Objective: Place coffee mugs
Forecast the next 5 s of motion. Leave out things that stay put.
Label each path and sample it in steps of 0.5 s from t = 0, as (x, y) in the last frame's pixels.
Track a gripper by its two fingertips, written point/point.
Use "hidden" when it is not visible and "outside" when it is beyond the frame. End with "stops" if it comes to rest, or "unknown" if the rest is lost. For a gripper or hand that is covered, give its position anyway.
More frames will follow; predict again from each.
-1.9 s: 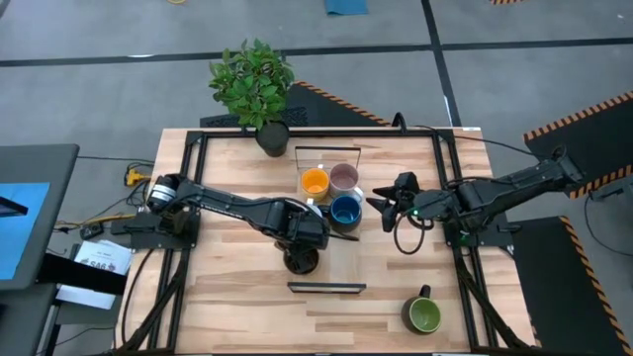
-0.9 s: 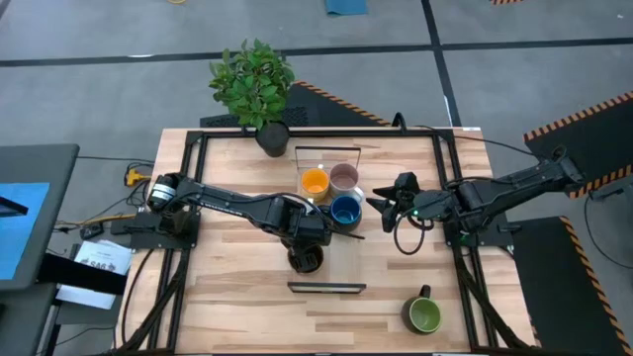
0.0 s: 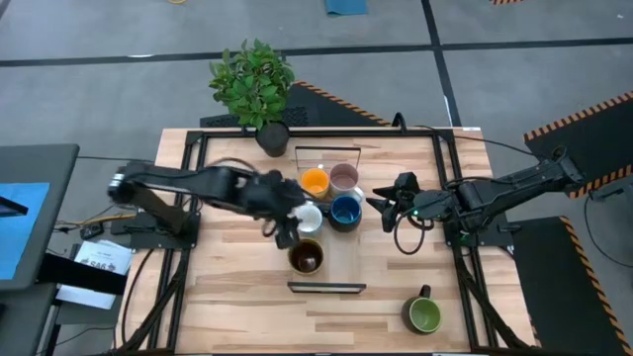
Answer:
green mug: (421, 313) (421, 313) (421, 313) (421, 313) (421, 313) (421, 313) (406, 288) (391, 263) (377, 259) (364, 259) (351, 260)
robot's left gripper: (299, 208)/(303, 222) (296, 200)/(296, 214) (289, 202)/(288, 214) (289, 201)/(288, 214) (289, 197)/(289, 209) stops
robot's right gripper: (366, 199)/(373, 191) (365, 198)/(371, 190) (364, 199)/(370, 191) (397, 272)/(400, 265) (435, 313)/(439, 302) (432, 309)/(437, 298) (432, 306)/(434, 302) (410, 260)/(410, 259) (381, 247)/(383, 246) (370, 251)/(371, 250) (361, 252)/(363, 251)

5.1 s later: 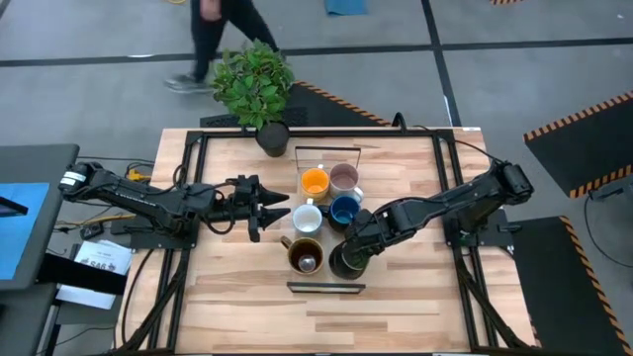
robot's left gripper: (289, 197)/(290, 209) (289, 197)/(290, 209) (289, 197)/(290, 209) (289, 197)/(290, 209) (289, 197)/(290, 208) (290, 194)/(290, 206) (292, 194)/(292, 201) (269, 189)/(269, 189) (247, 197)/(247, 197) (246, 202)/(246, 202) (248, 204)/(248, 204)
robot's right gripper: (360, 253)/(362, 251) (356, 254)/(360, 252) (352, 254)/(362, 248) (361, 243)/(370, 235) (402, 237)/(410, 228) (383, 197)/(384, 196) (388, 187)/(388, 187) (389, 197)/(389, 196) stops

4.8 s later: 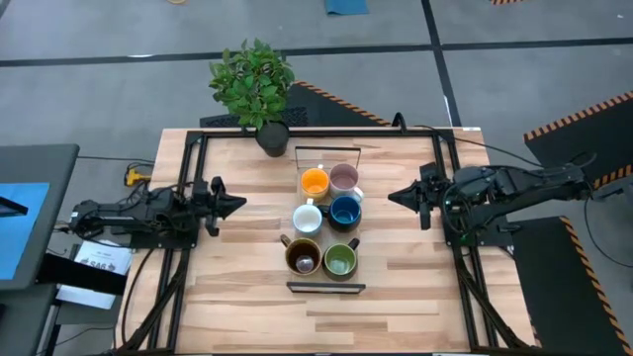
robot's right gripper: (389, 197)/(389, 197) (395, 198)/(395, 198) (399, 202)/(399, 202) (401, 207)/(401, 207) (402, 213)/(402, 212) (398, 212)/(398, 212) (398, 221)/(397, 219) stops

